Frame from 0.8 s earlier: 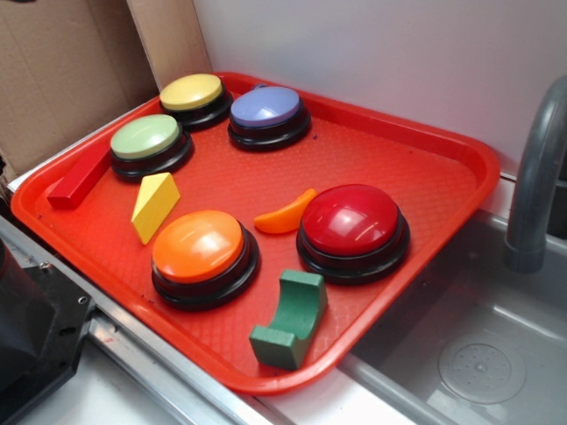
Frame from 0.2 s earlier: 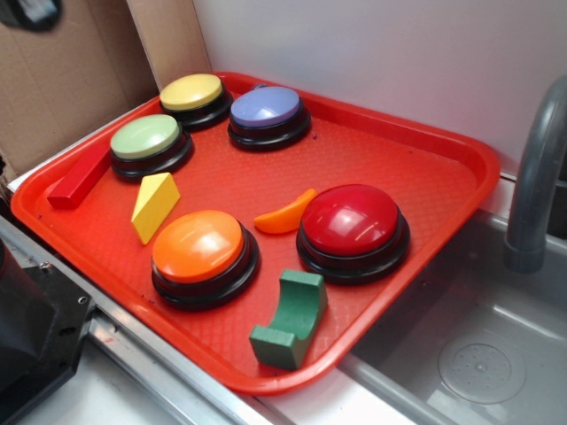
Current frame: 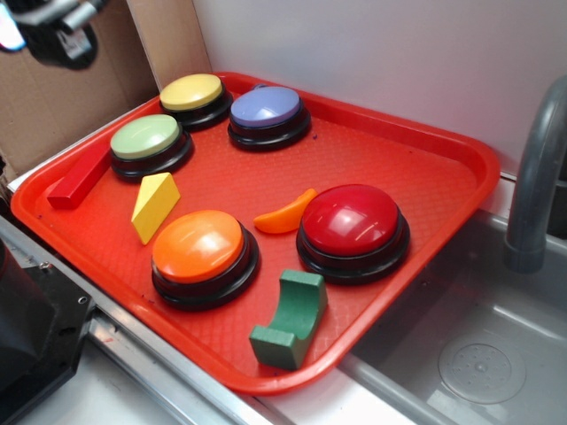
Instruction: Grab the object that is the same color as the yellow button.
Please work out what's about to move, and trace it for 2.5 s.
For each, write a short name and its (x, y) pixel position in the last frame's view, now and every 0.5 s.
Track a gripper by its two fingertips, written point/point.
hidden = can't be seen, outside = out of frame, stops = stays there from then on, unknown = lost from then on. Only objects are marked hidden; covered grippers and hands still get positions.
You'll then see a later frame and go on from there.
yellow triangular block: (155, 205) (155, 205) (155, 205) (154, 199) (148, 173) (141, 147)
robot's right gripper: (24, 55)/(80, 65) (82, 145)/(150, 143) (102, 186)/(167, 181) (119, 213)/(179, 207) (132, 213)/(171, 209) (135, 158)/(169, 159)

